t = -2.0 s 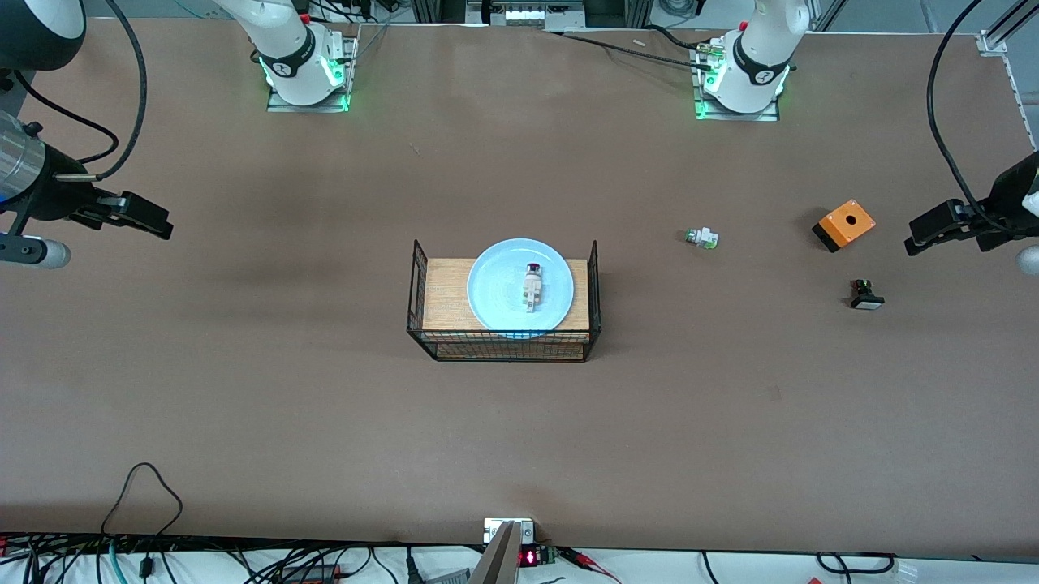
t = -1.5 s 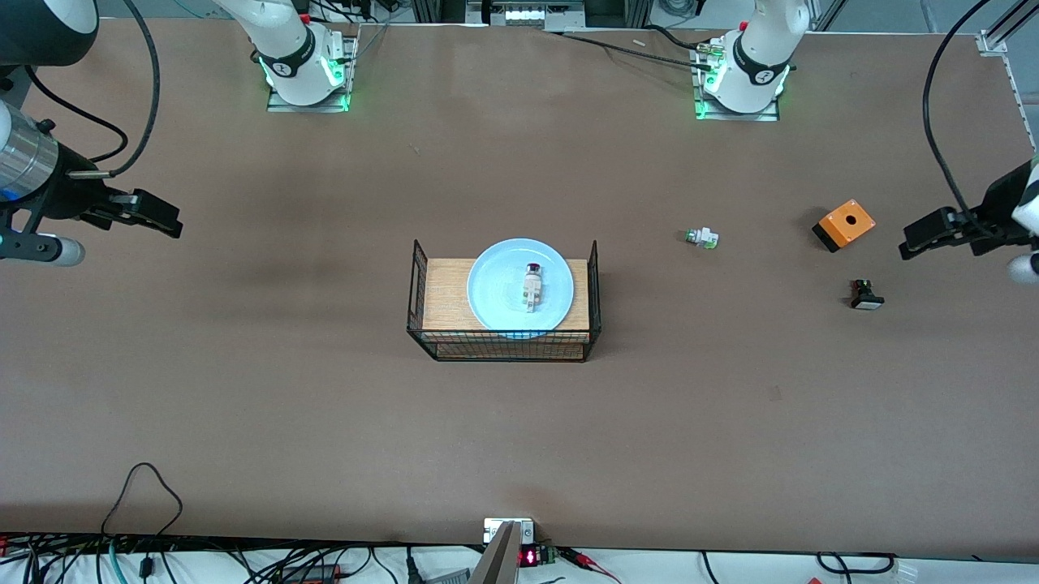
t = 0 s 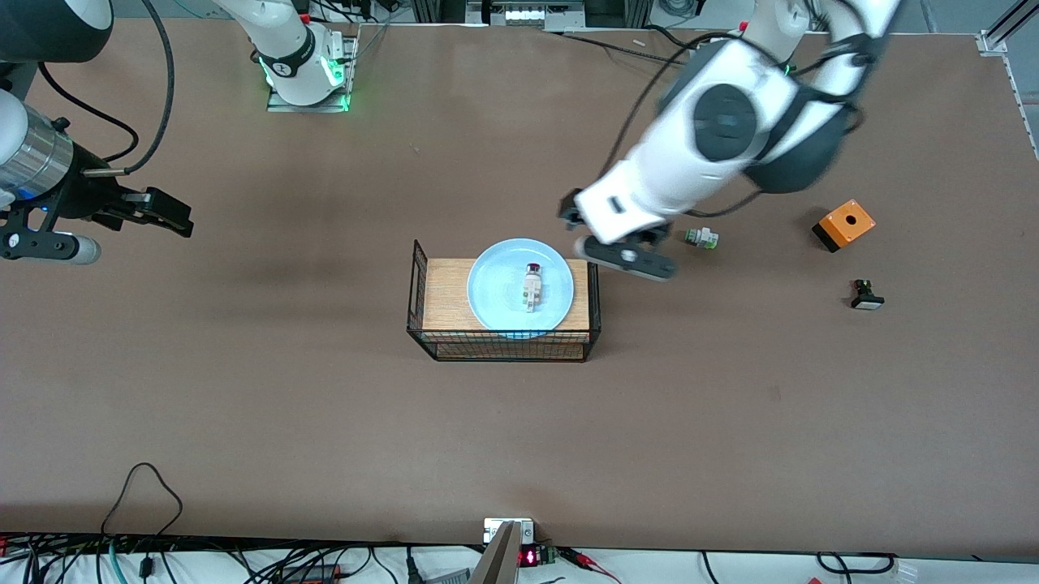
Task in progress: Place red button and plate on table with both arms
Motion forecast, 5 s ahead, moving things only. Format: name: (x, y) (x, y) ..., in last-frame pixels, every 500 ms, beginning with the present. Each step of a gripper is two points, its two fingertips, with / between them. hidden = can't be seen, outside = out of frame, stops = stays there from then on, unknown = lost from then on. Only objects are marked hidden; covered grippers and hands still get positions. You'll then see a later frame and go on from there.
red button with white body: (532, 287) (532, 287) hidden (532, 287) (532, 287) (535, 274) (680, 299) (815, 319) (830, 332) (821, 337) (805, 323)
robot's left gripper: (570, 225)/(623, 241) (513, 234)/(564, 241) (510, 273)/(559, 278) (509, 280)/(545, 285) (513, 281)/(529, 284) (523, 266)/(541, 268) (658, 274)/(679, 273) (801, 304)/(821, 303) (830, 322)/(847, 322) (809, 324)/(824, 323) (789, 314)/(803, 314)
robot's right gripper: (122, 224)/(186, 231) (122, 225)/(186, 231) (124, 225)/(188, 231) (126, 225)/(190, 231) (145, 228)/(210, 232) (179, 228)/(243, 227) (200, 228)/(260, 231) (315, 222)/(373, 230) (372, 222)/(425, 238) (408, 255)/(458, 271) (442, 264)/(487, 284)

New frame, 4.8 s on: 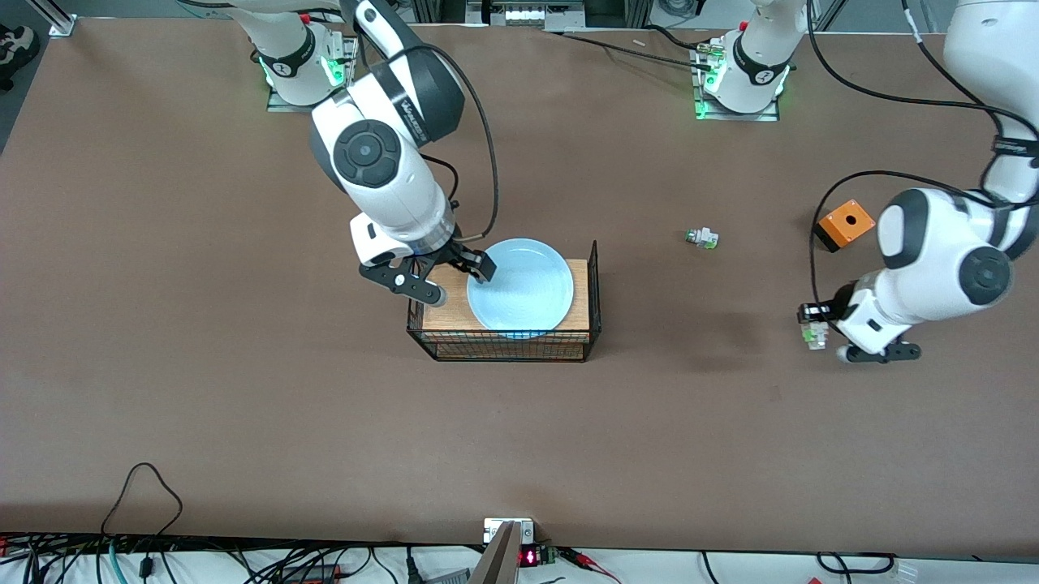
red button with white body: (813, 329) (786, 309) (772, 303) stops
light blue plate: (521, 289) (521, 289) (521, 289) (528, 290) (536, 289) (527, 271) (501, 227) (416, 233) (322, 261) (271, 293) (264, 319)
robot's left gripper: (801, 319)/(816, 318) (775, 299)/(788, 299) (757, 294)/(770, 294) (755, 295)/(787, 295) (786, 304)/(830, 302) (851, 306)/(904, 302) (882, 285)/(941, 281) (905, 274)/(968, 268) (931, 274)/(997, 265) (923, 270)/(990, 263) (924, 266)/(993, 266)
robot's right gripper: (433, 260)/(480, 278) (456, 271)/(500, 290) (456, 278)/(499, 297) (467, 286)/(493, 298) (491, 281)/(495, 284) (477, 251)/(478, 252) (450, 202)/(452, 203) (368, 212)/(370, 213) (250, 266)/(251, 266) (221, 306)/(223, 306) (215, 345)/(216, 344)

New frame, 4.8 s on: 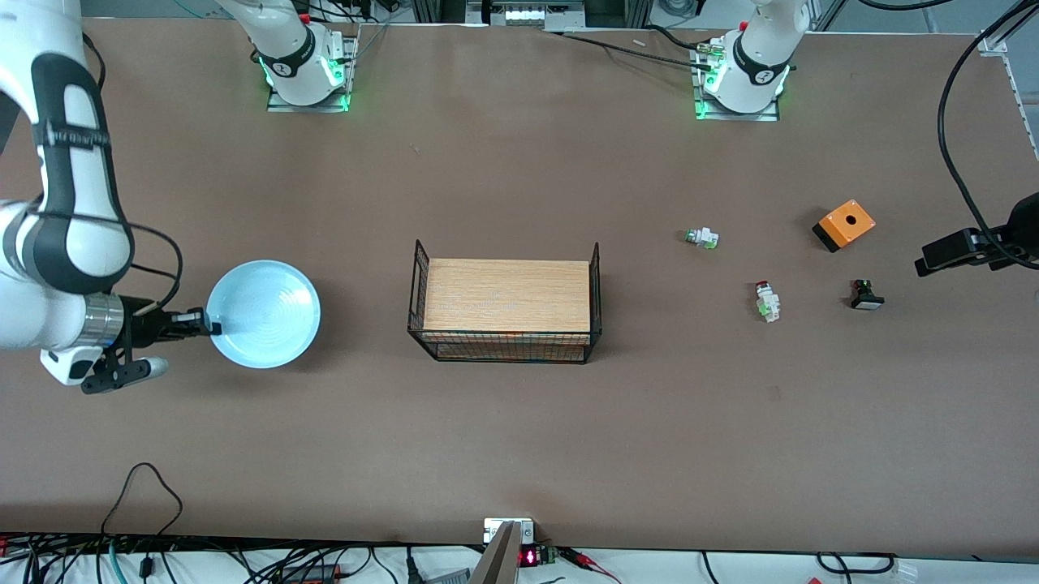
light blue plate: (263, 313) (264, 327) (265, 340) (266, 350) stops
robot's left gripper: (920, 269)/(987, 264) (906, 256)/(974, 255) (902, 235)/(970, 232) (901, 234)/(968, 231) (907, 235)/(973, 231) (906, 235)/(972, 231) (906, 235)/(973, 230) (903, 230)/(971, 227) (903, 223)/(971, 220) stops
robot's right gripper: (216, 330)/(218, 330) (216, 359)/(218, 358) (226, 370)/(227, 370) (223, 375)/(233, 369) (210, 384)/(240, 365) (211, 378)/(251, 361) (191, 317)/(243, 313) (171, 278)/(227, 277) (176, 261)/(239, 256) (175, 221)/(241, 211) (116, 216)/(175, 204)

